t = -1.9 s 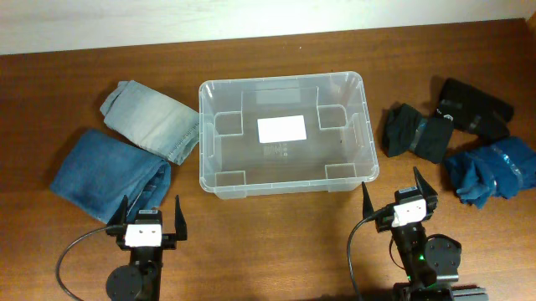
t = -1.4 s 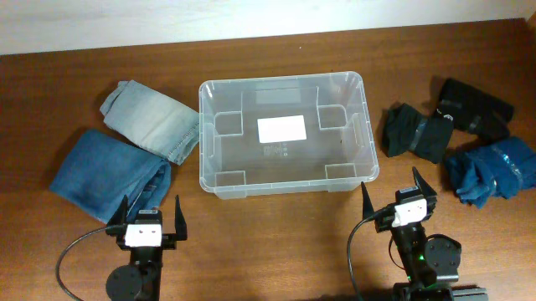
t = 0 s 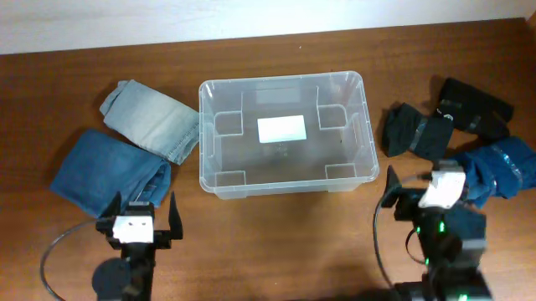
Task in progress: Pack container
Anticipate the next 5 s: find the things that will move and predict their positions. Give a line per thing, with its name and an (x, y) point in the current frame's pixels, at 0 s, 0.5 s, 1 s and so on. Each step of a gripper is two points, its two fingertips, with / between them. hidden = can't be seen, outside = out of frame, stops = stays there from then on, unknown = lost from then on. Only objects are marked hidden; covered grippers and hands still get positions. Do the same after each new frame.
blue taped clothing bundle: (492, 171) (492, 171) (492, 171) (490, 163) (487, 157) (487, 157) (489, 156) (490, 156) (454, 84) (260, 123) (254, 139)
robot's left gripper: (122, 193)/(172, 194) (122, 159)/(171, 162) stops
robot's right gripper: (390, 169)/(437, 170) (435, 144)/(476, 165) (501, 183)/(514, 221) (484, 161)/(493, 179) (484, 164)/(491, 177) (485, 168)/(497, 196) (488, 166)/(491, 175) (490, 168)/(490, 168) (444, 100)/(444, 100) (273, 130)/(274, 130) (248, 152)/(264, 143)

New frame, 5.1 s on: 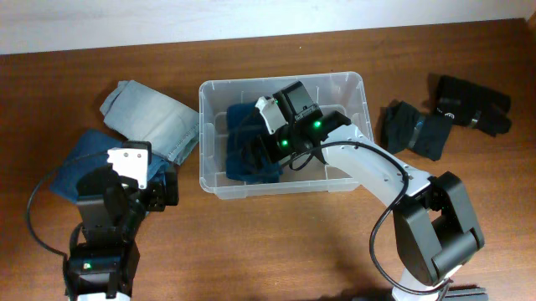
small black taped clothing bundle: (415, 131) (415, 131) (415, 131) (413, 131) (393, 133) (348, 139) (308, 148) (304, 159) stops
robot's right gripper: (242, 156)/(271, 142) (387, 73)/(433, 81) (431, 127)/(459, 148) (426, 132)/(437, 141) (431, 123)/(431, 124) (355, 89)/(355, 89) (317, 141)/(317, 141) (317, 158)/(321, 159) (349, 93)/(390, 99) (461, 101)/(476, 132) (458, 109)/(466, 138)

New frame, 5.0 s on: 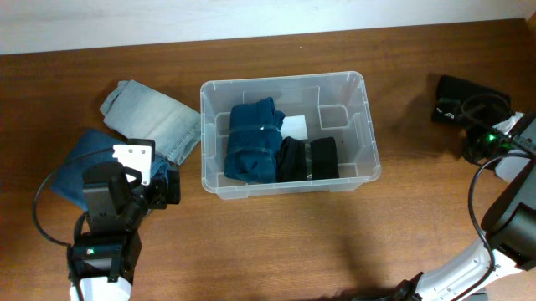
clear plastic bin: (289, 134) (289, 134) (289, 134) (289, 134) (289, 134) (289, 134) (289, 134) (294, 130) (303, 123) (290, 139) (286, 143)
blue taped clothing bundle: (254, 141) (254, 141) (254, 141) (254, 141) (254, 141) (254, 141) (252, 141) (258, 138) (269, 131) (254, 143) (250, 146)
small black taped clothing bundle: (307, 160) (307, 160) (307, 160) (307, 160) (307, 160) (307, 160) (307, 160) (313, 156) (323, 149) (306, 166) (301, 171)
black clothing bundle with white logo: (472, 105) (457, 103) (442, 102) (380, 105) (303, 127) (307, 137) (309, 142) (315, 141) (325, 136) (309, 150) (307, 153)
robot's right gripper: (457, 109)/(464, 138) (469, 113)/(472, 129) (446, 118)/(446, 118) (410, 87)/(411, 88) (308, 136)/(308, 135) (315, 119)/(349, 107) (302, 143)/(311, 137) (305, 153)/(322, 142) (306, 161)/(330, 144) (272, 180)/(298, 156) (277, 120)/(312, 102)

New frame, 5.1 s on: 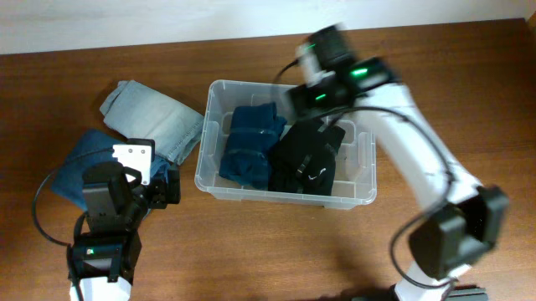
clear plastic bin: (286, 143) (285, 142) (283, 141) (282, 141) (280, 141) (275, 141) stops
blue taped clothing bundle: (250, 146) (249, 146) (246, 146) (245, 145) (243, 146) (240, 146) (240, 146) (240, 146) (240, 146) (240, 146) hidden
black clothing bundle with white logo: (307, 153) (305, 152) (302, 150) (301, 150) (300, 150) stops
folded dark blue jeans: (112, 178) (112, 178) (112, 178) (112, 178) (112, 178) (112, 178) (112, 178) (116, 175) (112, 167) (130, 150) (230, 124)
robot's left gripper: (128, 163)/(175, 166) (128, 163)/(175, 166) (128, 163)/(175, 166) (128, 163)/(175, 166) (128, 163)/(175, 166) (126, 156)/(174, 159) (67, 213)/(96, 182) (95, 202)/(115, 177) (105, 187)/(107, 184) (77, 133)/(81, 131) (213, 122)/(217, 123)
robot's right gripper: (304, 101)/(344, 90) (395, 133)/(395, 133) (362, 107)/(369, 107) (383, 103)/(390, 104) (355, 128)/(355, 128) (354, 125)/(355, 125) (355, 128)/(355, 128) stops

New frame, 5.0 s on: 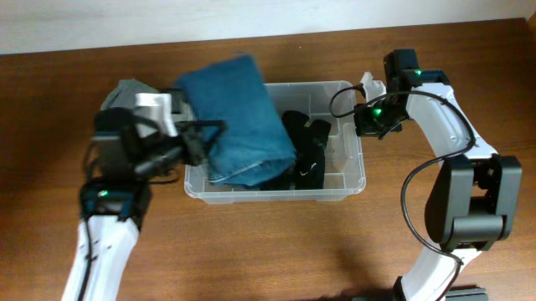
folded dark blue jeans: (237, 122) (273, 130) (308, 138) stops
folded light blue jeans: (154, 120) (154, 120) (154, 120) (154, 120) (154, 120) (154, 119) (155, 117) (156, 115) (188, 115) (228, 115) (240, 110)
robot's left gripper: (220, 123)/(224, 124) (291, 126)/(295, 128) (287, 128)/(313, 135) (188, 110)/(216, 103) (121, 148)/(143, 122) (133, 158)/(148, 129) (146, 141)/(156, 122) (150, 131)/(151, 129) (122, 87)/(124, 85) (221, 124)/(224, 124) (235, 132)/(238, 134)
robot's right gripper: (355, 131)/(355, 131) (390, 96)/(391, 96) (390, 96)/(391, 96) (390, 96)/(391, 96) (390, 96)/(391, 96) (389, 97)/(391, 98) stops

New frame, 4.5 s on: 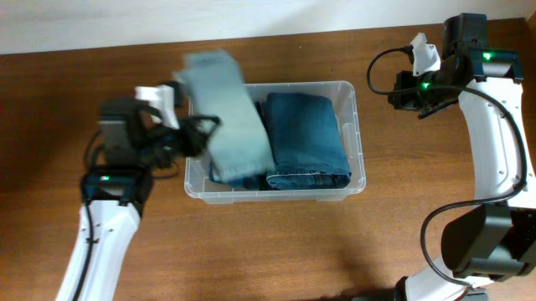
folded light blue jeans: (228, 115) (240, 110) (252, 105) (247, 121) (239, 134) (231, 139) stops
robot's left gripper: (221, 124)/(224, 124) (235, 132)/(238, 134) (237, 110)/(240, 111) (234, 129)/(237, 129) (216, 135)/(219, 135) (205, 139)/(228, 139) (205, 82)/(205, 82) (244, 115)/(244, 115) (152, 69)/(201, 74) (105, 115)/(152, 107) (124, 198)/(170, 191)
robot's right gripper: (389, 100)/(391, 100) (389, 101)/(391, 101) (389, 101)/(391, 101) (389, 102)/(391, 102) (389, 102)/(391, 102) (390, 101)/(392, 102) (390, 102)/(392, 102) (390, 103)/(392, 103) (349, 93)/(378, 87) (348, 97)/(390, 86) (370, 177)/(416, 166)

